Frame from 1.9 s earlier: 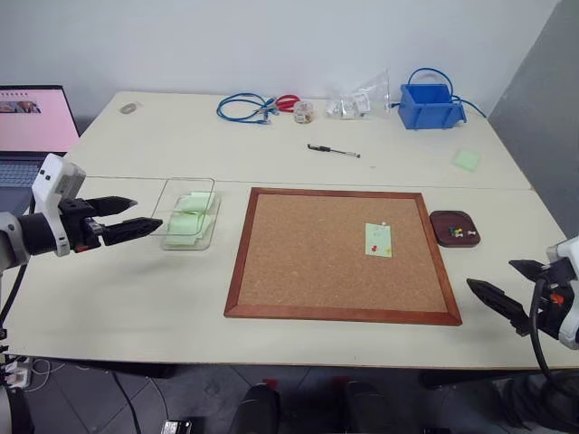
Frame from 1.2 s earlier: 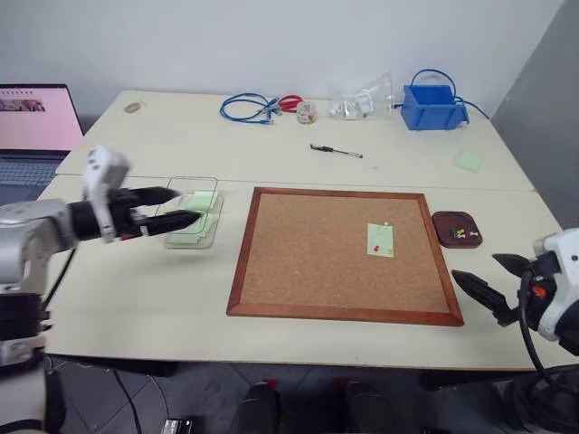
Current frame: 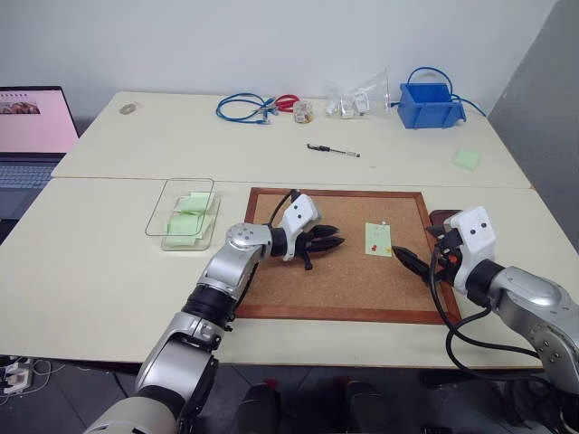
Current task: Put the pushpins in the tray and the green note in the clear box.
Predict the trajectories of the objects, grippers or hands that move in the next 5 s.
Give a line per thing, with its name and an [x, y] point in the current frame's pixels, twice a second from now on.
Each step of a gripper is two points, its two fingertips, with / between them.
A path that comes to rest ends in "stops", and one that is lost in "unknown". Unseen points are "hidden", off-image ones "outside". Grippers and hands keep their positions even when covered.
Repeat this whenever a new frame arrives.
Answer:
white pushpin: [385, 223] [385, 223] [385, 223] [383, 224] [382, 224] [381, 223] [395, 199] hidden hidden hidden [448, 224]
left gripper: [340, 230]/[345, 240] [343, 238]/[346, 243] [345, 241]/[347, 245] [343, 242]/[345, 246] [341, 243]/[344, 247] [339, 243]/[342, 247] [338, 244]/[341, 248] stops
right gripper: [392, 247]/[425, 228] [382, 233]/[415, 216] [375, 231]/[406, 218] [375, 230]/[395, 221] [377, 228]/[384, 223] [376, 226]/[382, 223] [404, 208]/[409, 204] [430, 217]/[434, 214] [438, 222]/[443, 219] [431, 231]/[444, 224] [378, 256]/[398, 240]

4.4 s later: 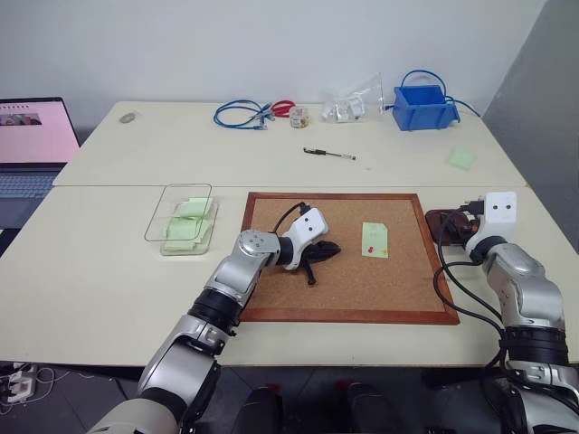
yellow pushpin: [385, 251] [385, 251] [385, 251] [385, 251] [386, 244] hidden hidden hidden [447, 231] stops
right gripper: [441, 226]/[453, 221] [389, 251]/[407, 237] [371, 260]/[388, 246] [378, 255]/[386, 248] [383, 243]/[385, 240] [407, 231]/[410, 228] [437, 229]/[441, 226] [442, 232]/[453, 225] [432, 230]/[451, 218] [373, 252]/[395, 232] [360, 256]/[375, 242]

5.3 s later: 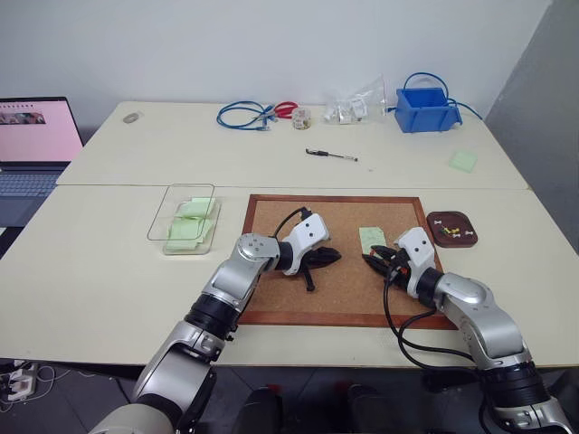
red pushpin: [372, 252] [372, 252] [371, 236] [368, 226] [364, 221] [361, 220] [361, 218] [365, 211] [367, 208] [368, 212] [372, 212]
green paper note: [375, 243] [375, 243] [373, 227] [369, 218] [363, 214] stops
left gripper: [339, 252]/[342, 256] [339, 252]/[342, 256] [339, 252]/[342, 256] [344, 220]/[348, 242] [356, 194]/[356, 233] [367, 198]/[362, 232] [364, 210]/[360, 223] [363, 212]/[361, 219] stops
right gripper: [362, 255]/[371, 247] [366, 252]/[370, 249] [367, 235]/[370, 232] [365, 225]/[367, 222] [361, 221]/[363, 217] [357, 220]/[360, 216] [357, 218]/[360, 214] [361, 210]/[363, 206] [363, 207]/[365, 203] [364, 212]/[367, 208] [369, 212]/[371, 209]

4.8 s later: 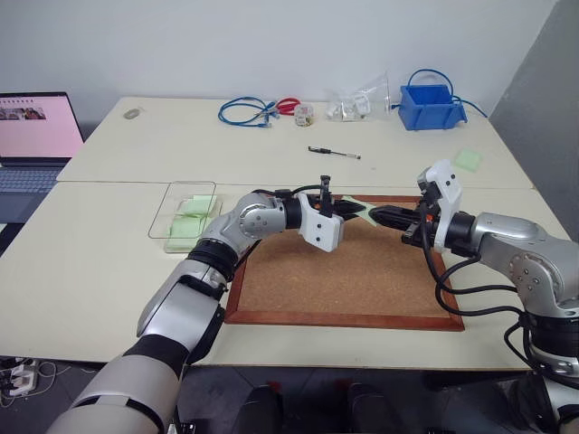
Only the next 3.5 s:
red pushpin: [372, 214] [373, 210] [379, 194] hidden hidden hidden hidden hidden
green paper note: [362, 210] [364, 211] [364, 219] [369, 214] [379, 208] [370, 204] [315, 175] [214, 149]
left gripper: [366, 207]/[363, 213] [367, 212]/[363, 218] [365, 217]/[360, 224] [369, 212]/[366, 218] [380, 205]/[383, 210] [369, 202]/[372, 207] [313, 174]/[317, 177] [213, 150]/[216, 153]
right gripper: [368, 214]/[370, 211] [370, 210]/[372, 206] [386, 195]/[388, 191] [431, 203]/[434, 199] [456, 220]/[462, 215] [439, 222]/[459, 211] [382, 222]/[412, 197] [330, 220]/[357, 183]

